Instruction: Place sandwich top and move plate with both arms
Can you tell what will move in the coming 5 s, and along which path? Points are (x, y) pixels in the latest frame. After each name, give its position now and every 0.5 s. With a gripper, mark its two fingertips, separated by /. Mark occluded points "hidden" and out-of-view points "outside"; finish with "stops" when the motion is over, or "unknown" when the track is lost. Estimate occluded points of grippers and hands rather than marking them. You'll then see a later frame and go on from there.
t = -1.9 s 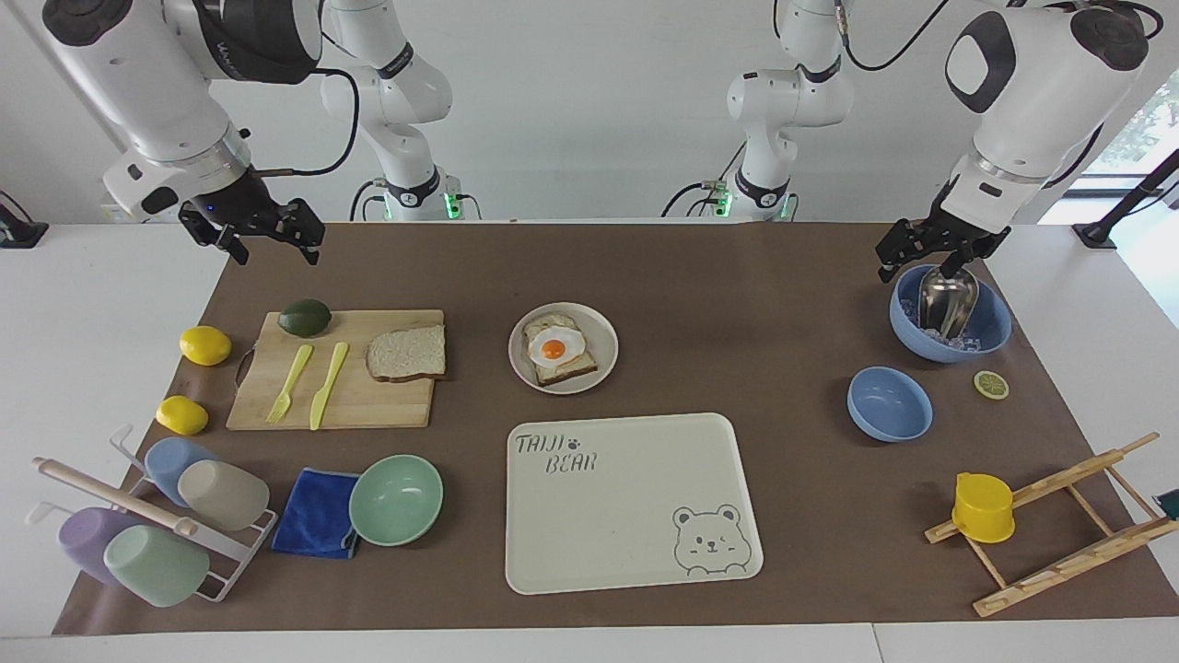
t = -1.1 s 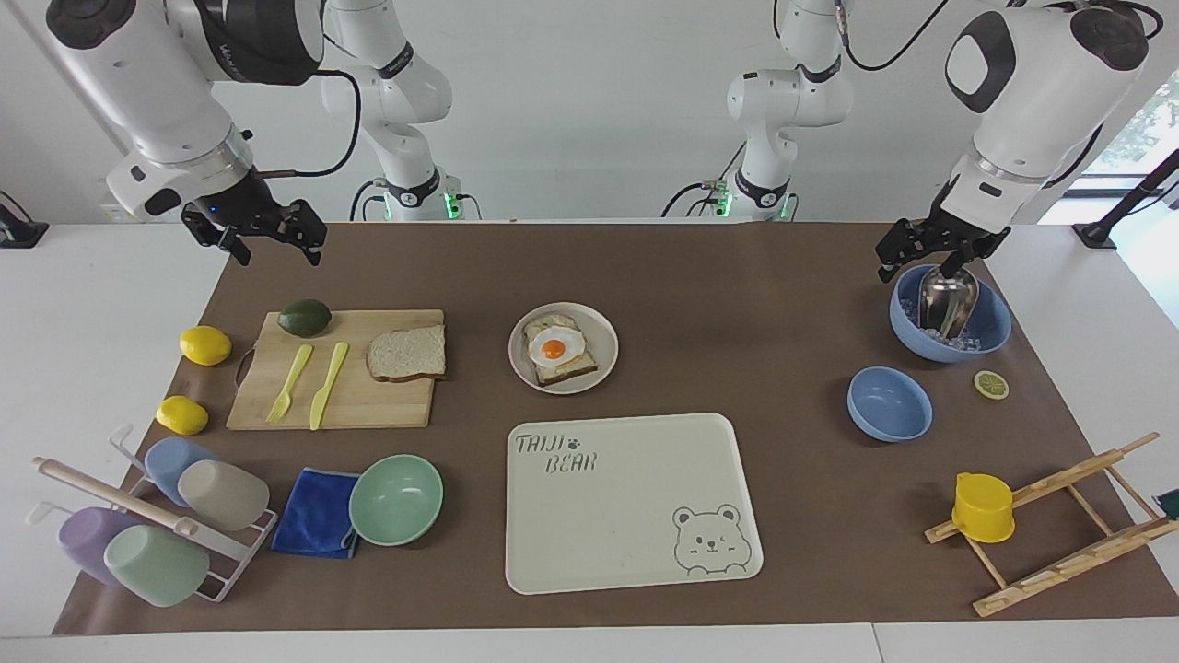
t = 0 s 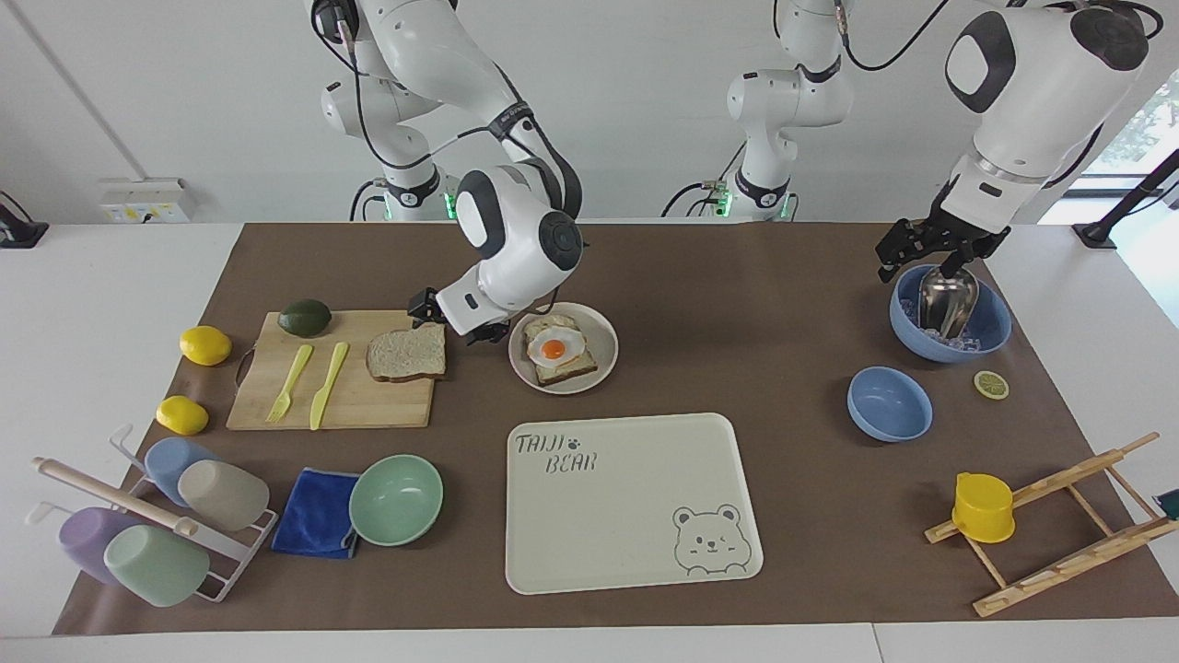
plain bread slice: (407, 352) (407, 352) (407, 352) (407, 352) (407, 352) (407, 352) (403, 352) (439, 332) (515, 317) (532, 333) (542, 340)
robot's right gripper: (416, 325)/(465, 340) (416, 339)/(462, 355) (419, 348)/(456, 360) (422, 350)/(456, 361) (420, 351)/(452, 360) (420, 350)/(450, 359) (430, 350)/(438, 352) (453, 319)/(458, 320) (530, 298)/(535, 299) (553, 320)/(557, 321) (567, 326)/(571, 327)

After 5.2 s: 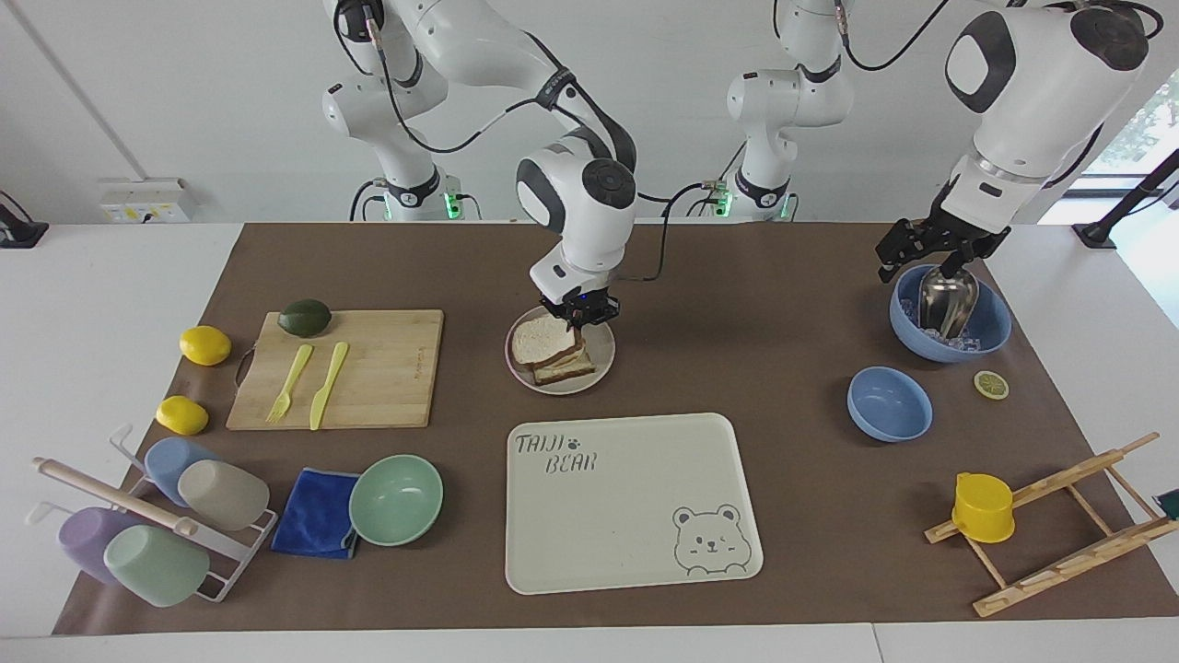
plain bread slice: (545, 341) (547, 339) (547, 339) (547, 339) (547, 339) (547, 339) (547, 339) (547, 339) (547, 339) (545, 339) (562, 362)
round white plate: (560, 348) (560, 348) (560, 348) (560, 348) (560, 348) (560, 348) (560, 348) (560, 348) (560, 348) (558, 348) (578, 369)
bread slice with fried egg: (556, 352) (556, 352) (556, 352) (556, 352) (556, 352) (556, 352) (556, 352) (556, 352) (556, 352) (555, 352) (572, 375)
robot's left gripper: (888, 277)/(946, 273) (887, 277)/(944, 273) (867, 279)/(923, 277) (753, 308)/(804, 308) (648, 338)/(695, 338) (619, 350)/(664, 350) (598, 342)/(639, 345) (598, 350)/(626, 352) (602, 350)/(610, 350) (603, 349)/(606, 349) (629, 356)/(632, 356)
robot's right gripper: (570, 329)/(576, 330) (565, 329)/(594, 335) (514, 339)/(550, 345) (377, 324)/(435, 329) (298, 284)/(358, 286) (265, 271)/(326, 275) (241, 263)/(304, 267) (239, 260)/(303, 263) (264, 260)/(329, 260) (267, 258)/(332, 258) (257, 256)/(323, 256)

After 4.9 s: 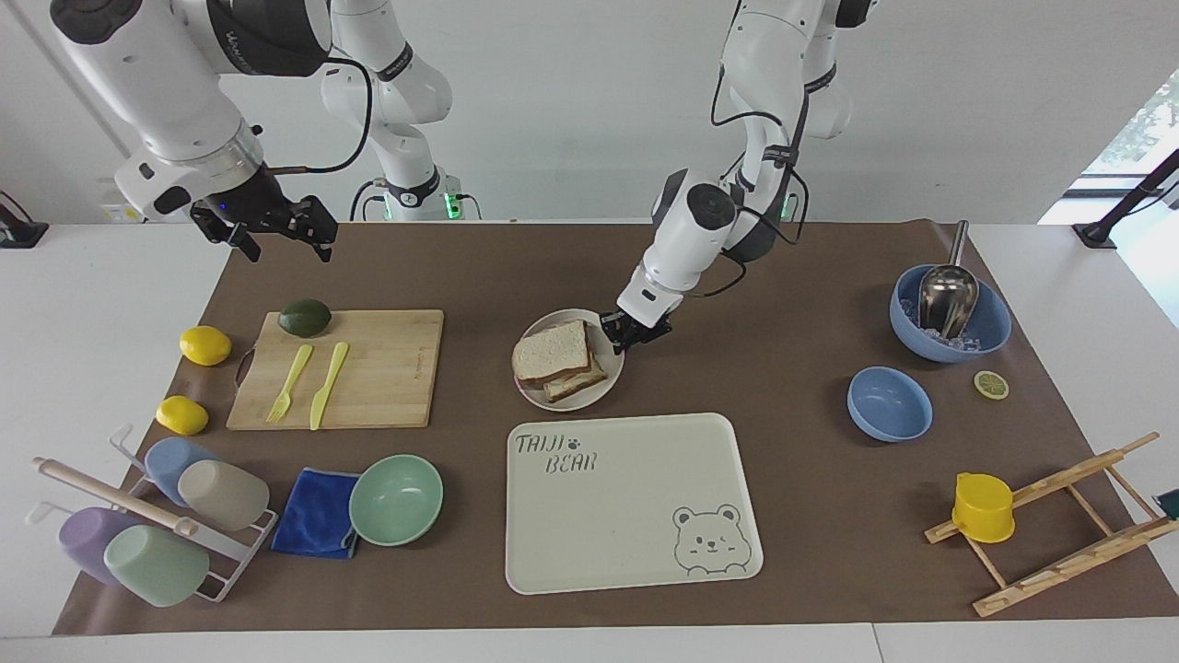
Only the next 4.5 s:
plain bread slice: (551, 352) (599, 398) (630, 478) (620, 489) stops
round white plate: (567, 359) (614, 404) (645, 482) (634, 495) stops
bread slice with fried egg: (562, 365) (608, 411) (639, 489) (629, 501) stops
robot's left gripper: (615, 352)/(618, 352) (669, 388)/(671, 388) (695, 459)/(698, 458) (682, 473)/(684, 473) (674, 471)/(690, 468) (683, 467)/(727, 461) (781, 430)/(826, 421) (854, 345)/(906, 335) (892, 255)/(948, 247) (881, 267)/(938, 263)
robot's right gripper: (259, 256)/(325, 257) (257, 256)/(323, 256) (257, 254)/(323, 255) (256, 224)/(322, 225) (256, 234)/(323, 235) (264, 243)/(330, 243) (260, 243)/(325, 244) (259, 244)/(325, 245) (259, 244)/(325, 244) (248, 240)/(314, 242)

